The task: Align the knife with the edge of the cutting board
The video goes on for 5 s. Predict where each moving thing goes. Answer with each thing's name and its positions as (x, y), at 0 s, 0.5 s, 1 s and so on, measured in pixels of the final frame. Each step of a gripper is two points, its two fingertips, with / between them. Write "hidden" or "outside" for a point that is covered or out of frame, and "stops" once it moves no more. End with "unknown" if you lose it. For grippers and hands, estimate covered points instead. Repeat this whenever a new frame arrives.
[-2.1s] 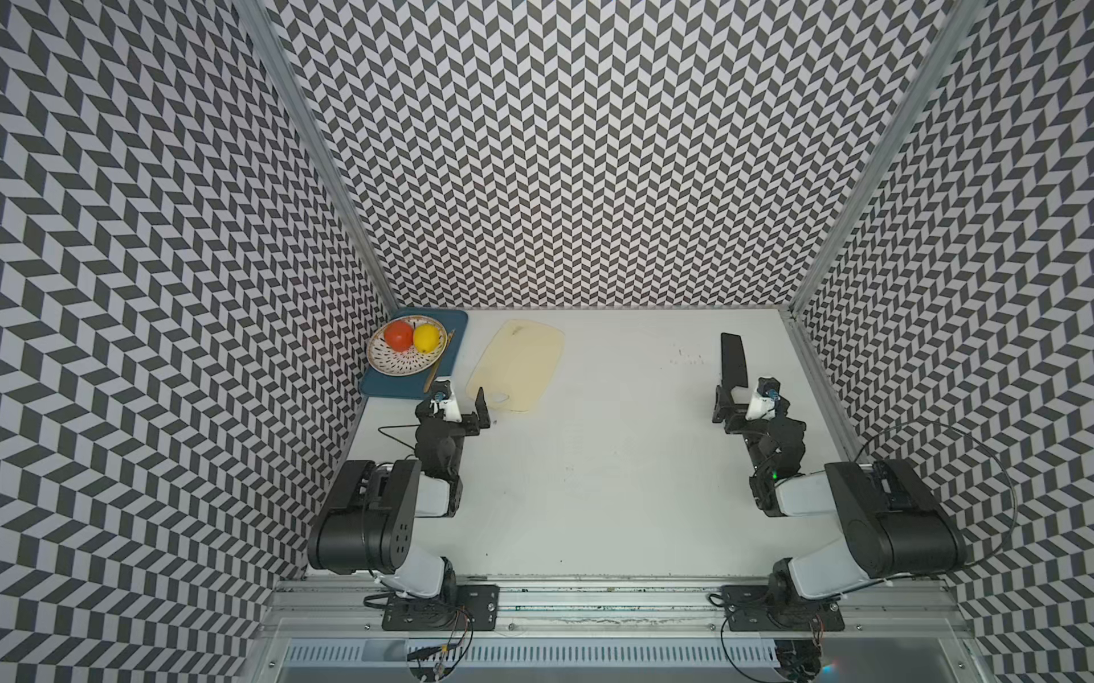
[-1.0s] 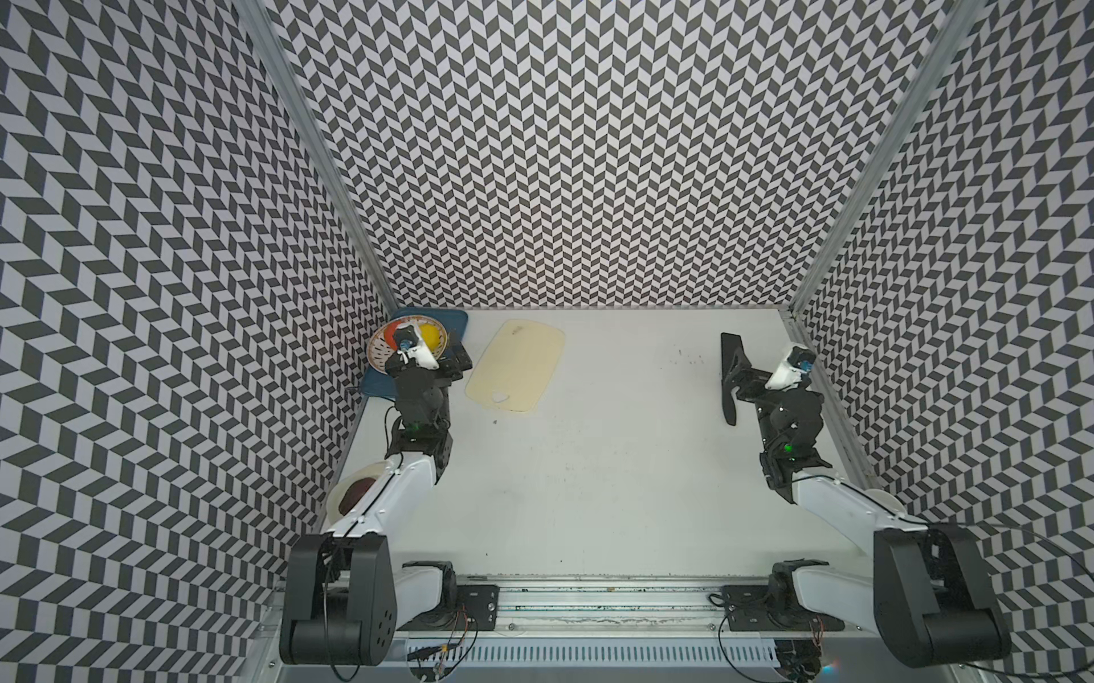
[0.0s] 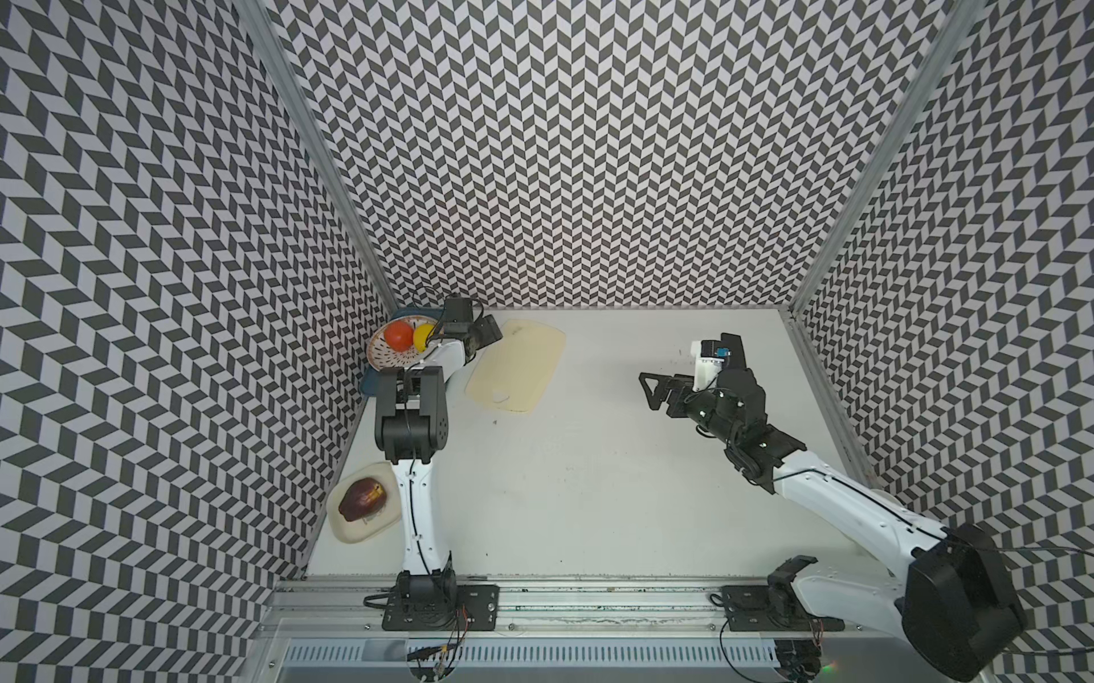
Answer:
cream cutting board: (516, 365) (518, 367) (537, 385) (561, 420) (557, 444) (559, 437) (575, 437) (592, 437) (602, 437) stops
left gripper: (494, 321)/(458, 321) (515, 330)/(487, 328) (550, 346)/(535, 339) (602, 381)/(590, 370) (609, 408)/(597, 398) (540, 423)/(522, 406) (551, 428)/(535, 410) (562, 433)/(548, 413) (568, 437)/(556, 416) (571, 439)/(559, 417) (575, 437)/(565, 419)
right gripper: (639, 372)/(673, 374) (629, 382)/(661, 382) (636, 383)/(659, 386) (646, 388)/(667, 389) (648, 384)/(670, 384) (641, 391)/(663, 388) (638, 409)/(658, 404) (635, 427)/(653, 420) (636, 432)/(653, 425) (639, 430)/(655, 422) (670, 412)/(689, 408)

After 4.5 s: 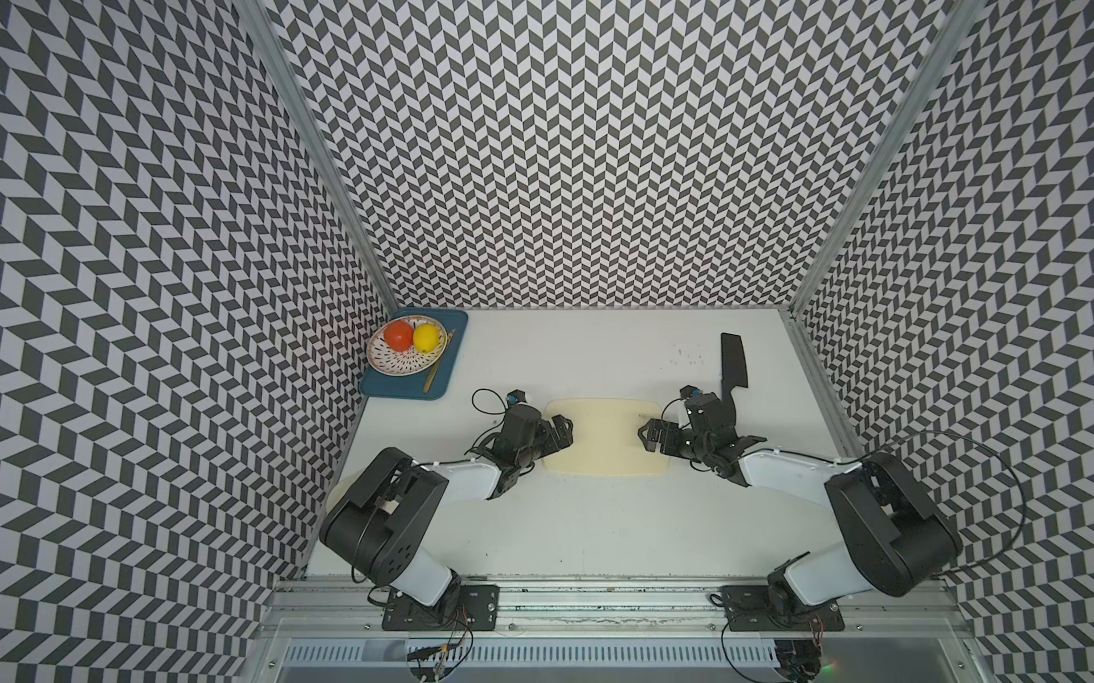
black knife: (732, 374) (732, 374) (732, 374) (732, 374) (726, 378) (719, 388) (716, 395) (712, 392) (712, 391) (705, 392) (675, 410)
right gripper: (639, 430)/(655, 422) (670, 412)/(690, 408) (701, 393)/(724, 395) (713, 387)/(736, 390) (708, 396)/(729, 400) (703, 410)/(723, 414) (701, 414)/(721, 417) (697, 406)/(717, 409) (698, 405)/(718, 408) (692, 408)/(713, 411) (664, 434)/(684, 435)

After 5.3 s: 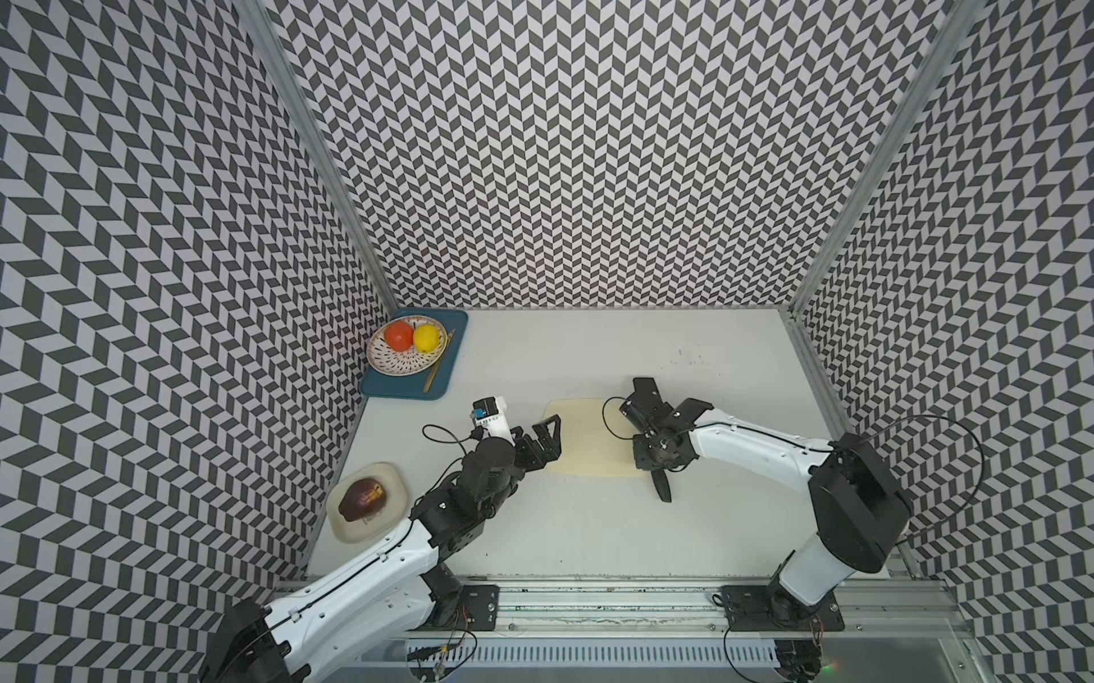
black knife: (651, 434) (645, 446) (647, 457) stops
right gripper: (641, 464)/(662, 464) (631, 480)/(653, 480) (631, 492)/(654, 492) (633, 494)/(656, 494) (630, 493)/(655, 493) (627, 492)/(655, 492) (626, 464)/(650, 464) (624, 435)/(644, 435) (623, 443)/(645, 443) stops

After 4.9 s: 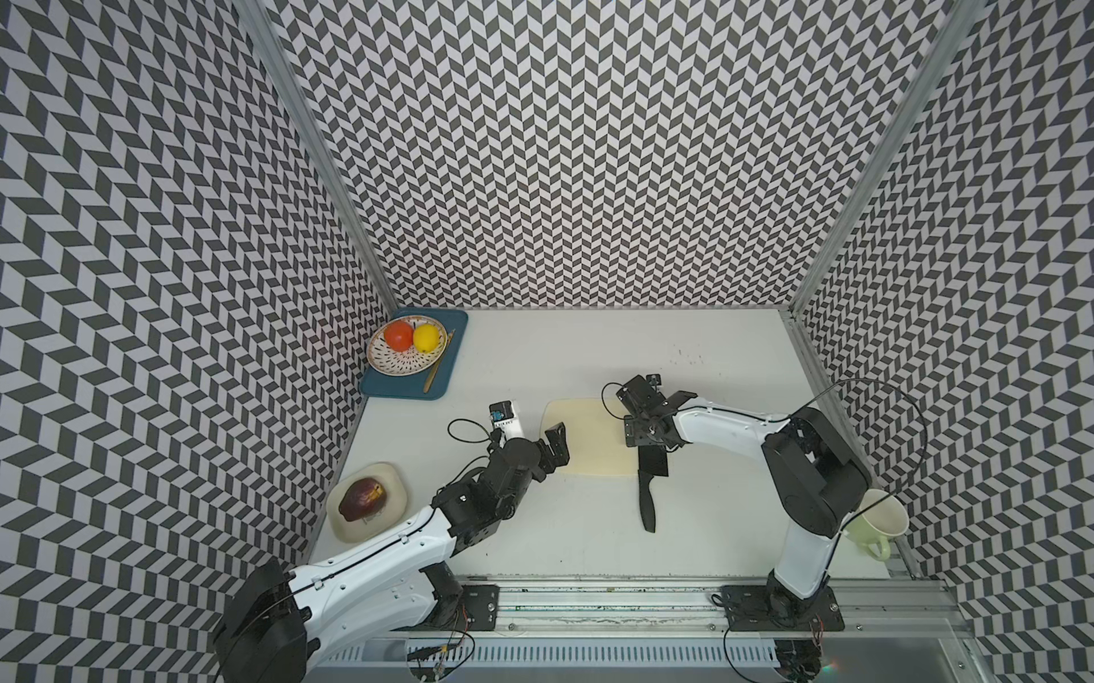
left gripper: (566, 439)/(556, 425) (566, 439)/(556, 426) (567, 439)/(557, 426) (568, 439)/(557, 427) (568, 439)/(557, 427) (568, 439)/(557, 427) (568, 439)/(557, 427) (564, 431)/(550, 423) (539, 398)/(501, 406) (501, 369)/(453, 376) (484, 372)/(435, 377)
right gripper: (627, 444)/(648, 444) (628, 468)/(649, 469) (630, 493)/(650, 494) (631, 517)/(651, 519) (632, 512)/(653, 514) (634, 507)/(655, 509) (633, 504)/(654, 506) (649, 459)/(665, 454) (704, 374)/(742, 383) (732, 384)/(781, 388) (725, 385)/(779, 388)

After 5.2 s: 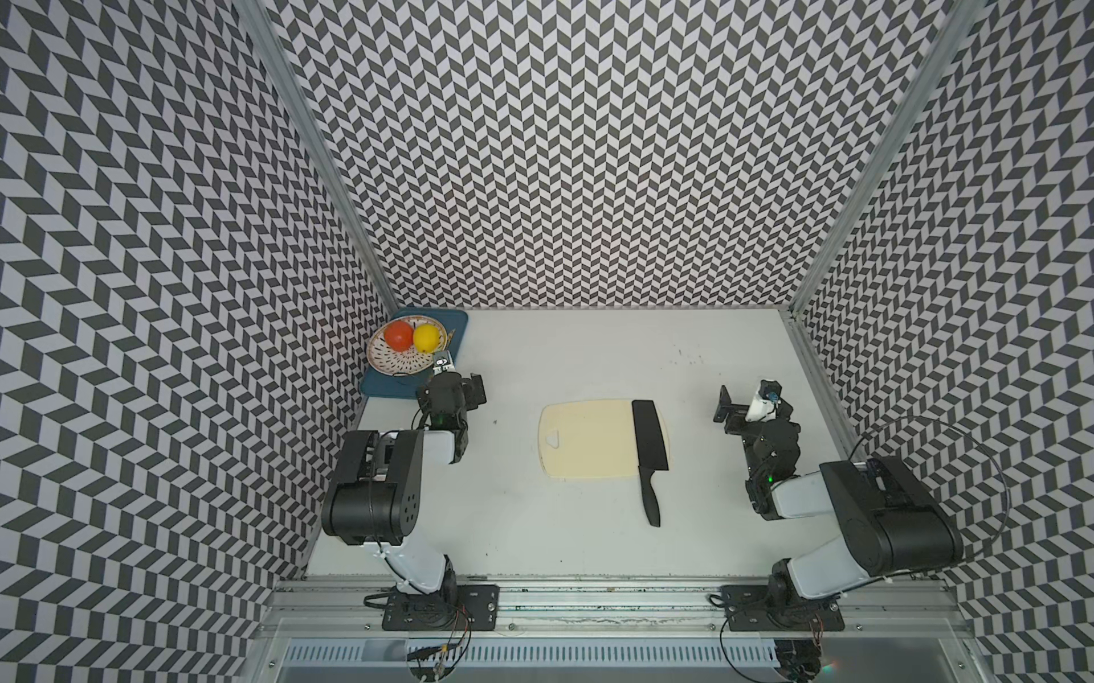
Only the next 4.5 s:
right gripper: (723, 386)/(778, 388) (723, 386)/(778, 388) (723, 386)/(778, 388) (720, 387)/(774, 386) (715, 389)/(769, 383) (705, 392)/(756, 381) (716, 388)/(771, 384) (716, 388)/(771, 384) (703, 394)/(754, 381) (712, 390)/(766, 383)

